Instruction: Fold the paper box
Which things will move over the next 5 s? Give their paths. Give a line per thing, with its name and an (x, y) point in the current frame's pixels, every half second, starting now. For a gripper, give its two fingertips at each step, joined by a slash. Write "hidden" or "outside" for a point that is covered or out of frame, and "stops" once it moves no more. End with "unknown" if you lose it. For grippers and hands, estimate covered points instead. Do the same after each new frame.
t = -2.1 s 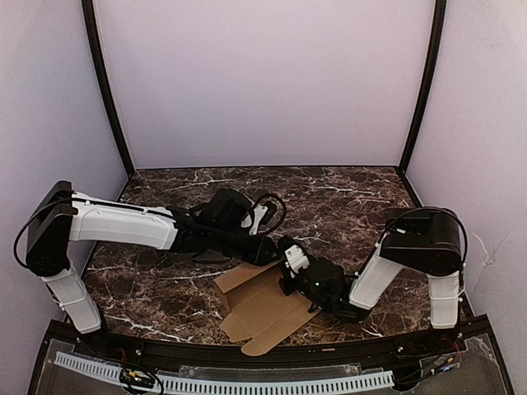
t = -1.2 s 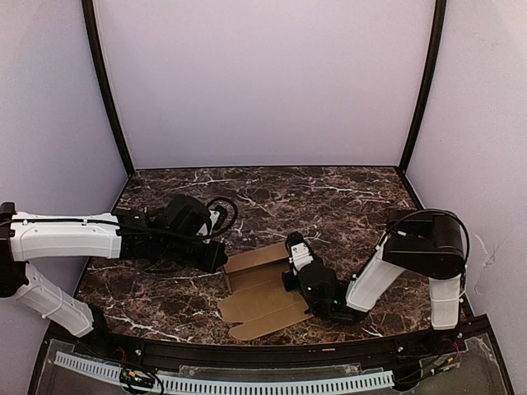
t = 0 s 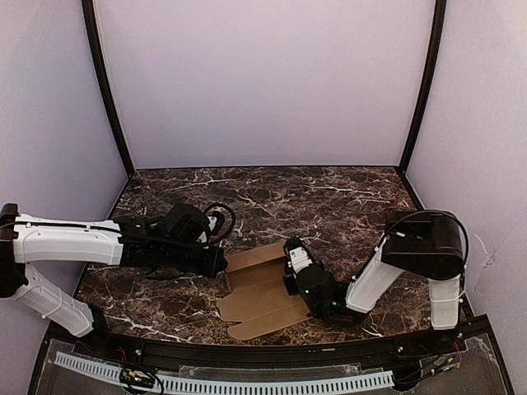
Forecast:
brown cardboard box: (263, 288) (263, 287) (264, 287) (264, 287) (264, 287) (262, 288) (258, 291) (247, 295) (230, 300) (221, 296) (219, 285)
robot's left gripper: (224, 263)/(226, 263) (223, 223)/(230, 224) (226, 208)/(243, 215) (263, 207)/(279, 217) (272, 221)/(287, 230) (266, 238)/(279, 246) (250, 246)/(264, 252) (226, 255)/(240, 260) (206, 265)/(220, 266) (201, 259)/(214, 258) (194, 249)/(207, 246)
robot's right gripper: (285, 258)/(296, 254) (280, 264)/(304, 250) (302, 265)/(331, 250) (308, 299)/(330, 291) (300, 325)/(320, 325) (290, 316)/(308, 321) (297, 291)/(314, 298) (289, 279)/(303, 285) (273, 288)/(282, 291) (266, 289)/(272, 294) (265, 271)/(269, 275)

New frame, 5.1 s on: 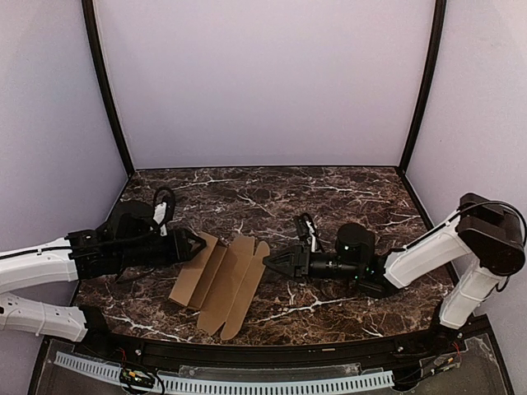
brown cardboard box: (218, 282) (221, 282) (229, 293) (231, 296) (231, 296) (231, 296) (231, 296) (230, 296) (227, 292) (230, 278) (267, 256)
robot's left gripper: (193, 247)/(205, 243) (184, 249)/(197, 243) (187, 261)/(200, 255) (188, 246)/(204, 242) (197, 246)/(222, 252) (199, 252)/(220, 264) (205, 260)/(222, 271) (201, 266)/(209, 271) (199, 267)/(199, 267) (208, 260)/(209, 260) (241, 251)/(242, 251)
robot's right gripper: (264, 262)/(268, 266) (262, 246)/(268, 247) (262, 239)/(270, 239) (267, 265)/(282, 262) (281, 275)/(303, 270) (308, 289)/(329, 283) (312, 289)/(333, 283) (312, 288)/(333, 282) (310, 287)/(330, 281) (312, 281)/(333, 276) (321, 270)/(342, 266)

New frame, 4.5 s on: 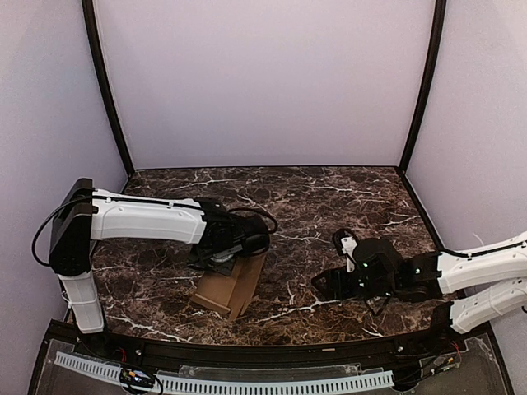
brown cardboard box: (231, 277) (270, 254) (293, 250) (292, 250) (285, 252) (281, 252) (281, 252) (281, 252) (265, 259) (250, 266) (245, 284)
robot's left gripper: (209, 260)/(210, 260) (245, 251)/(245, 251) (264, 259)/(269, 256) (257, 266)/(267, 260) (231, 254)/(247, 248) (199, 238)/(222, 236) (180, 237)/(203, 236) (181, 238)/(203, 237) (180, 235)/(207, 237) (187, 220)/(211, 237) (170, 229)/(181, 253)
robot's right gripper: (313, 280)/(334, 275) (322, 271)/(342, 266) (330, 273)/(351, 269) (331, 271)/(353, 268) (328, 281)/(346, 272) (309, 272)/(328, 262) (307, 269)/(317, 263) (310, 270)/(316, 267) (314, 267)/(315, 267) (312, 255)/(312, 255) (310, 272)/(310, 271)

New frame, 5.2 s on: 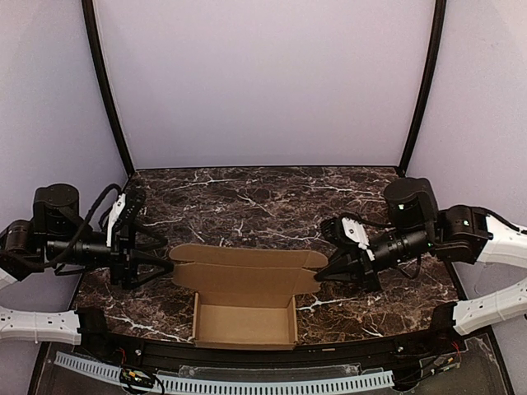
brown cardboard box: (246, 296) (245, 295) (244, 295) (245, 290) (248, 277) (251, 263) (258, 254) (260, 252) (259, 254) (263, 256) (262, 259)
robot's left gripper: (168, 243)/(173, 267) (184, 263)/(184, 279) (178, 261)/(178, 272) (181, 265)/(181, 265) (198, 251)/(198, 251) (215, 243)/(215, 243) (226, 242)/(226, 242) (227, 244)/(228, 245) (232, 239)/(232, 239) (238, 242)/(239, 241) (237, 247)/(238, 247)
robot's right gripper: (316, 277)/(316, 276) (316, 273)/(316, 273) (314, 275)/(314, 274) (315, 274)/(315, 274) (311, 266)/(311, 266) (297, 258)/(297, 258) (291, 239)/(292, 239) (281, 232)/(281, 232) (287, 247)/(287, 247) (291, 249)/(291, 249) (292, 254)/(292, 254)

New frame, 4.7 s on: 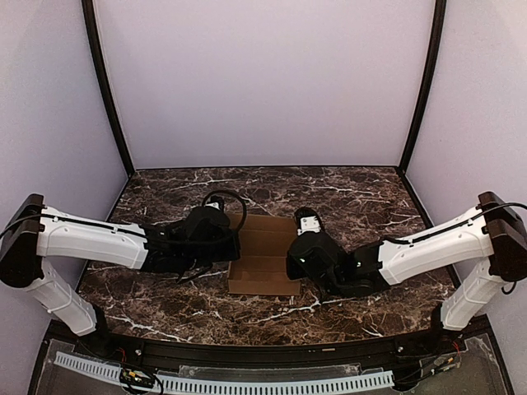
brown cardboard box: (264, 257) (260, 260) (256, 263) (251, 266) (247, 270) (246, 271) (244, 272) (242, 272) (242, 272) (244, 272) (244, 275)
robot's left gripper: (239, 242)/(239, 242) (234, 250)/(239, 250) (229, 252)/(235, 252) (207, 252)/(220, 253) (201, 222)/(223, 233) (218, 229)/(235, 252) (230, 237)/(241, 257) (237, 251)/(242, 261) (239, 255)/(239, 255) (239, 255)/(240, 255) (237, 265)/(237, 265)
robot's right gripper: (291, 249)/(291, 249) (293, 258)/(293, 258) (292, 262)/(292, 262) (285, 262)/(285, 262) (280, 262)/(281, 262) (278, 263)/(278, 263) (277, 263)/(277, 263) (275, 263)/(275, 263) (275, 262)/(275, 262) (271, 265)/(278, 260) (274, 260)/(290, 251)

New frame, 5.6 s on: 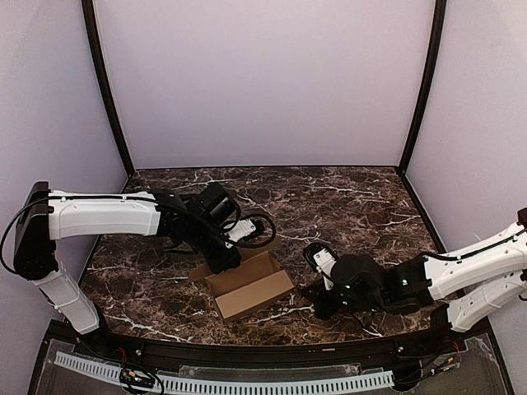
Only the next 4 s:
robot's right gripper: (302, 291)/(302, 291) (272, 298)/(272, 298) (270, 295)/(270, 295) (273, 298)/(273, 298) (267, 298)/(267, 298) (267, 295)/(267, 295) (267, 284)/(267, 284) stops

